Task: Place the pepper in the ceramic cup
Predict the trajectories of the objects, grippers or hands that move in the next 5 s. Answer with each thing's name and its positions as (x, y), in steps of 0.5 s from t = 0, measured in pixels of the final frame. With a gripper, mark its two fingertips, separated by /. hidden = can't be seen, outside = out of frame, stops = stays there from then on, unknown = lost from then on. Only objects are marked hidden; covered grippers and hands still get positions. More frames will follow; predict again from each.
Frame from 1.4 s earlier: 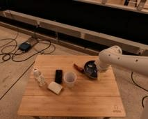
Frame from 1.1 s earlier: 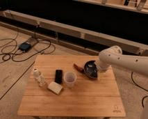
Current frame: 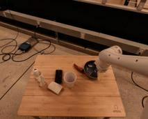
robot's right gripper: (98, 79)/(94, 65) (98, 79)/(94, 65) (98, 79)/(94, 65) (98, 80)/(94, 65) (93, 78)/(87, 64) (85, 77)/(80, 64) (82, 76)/(77, 64) (81, 76)/(77, 64) (81, 75)/(78, 64) (81, 73)/(79, 66) (80, 69)/(80, 68)

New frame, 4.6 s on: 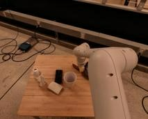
dark red pepper: (79, 69) (78, 68) (78, 65) (80, 63) (82, 62) (81, 65) (79, 70) (77, 73) (75, 75) (73, 76) (71, 77)
robot's right gripper: (81, 72)/(79, 67) (80, 69)/(80, 68) (81, 66)/(80, 65) (84, 63)/(83, 62) (86, 61)/(86, 61) (87, 64)/(87, 63) (85, 69)/(84, 69) (81, 71)/(80, 70) (79, 72)/(77, 70) (82, 76)/(72, 67) (82, 77)/(70, 67)

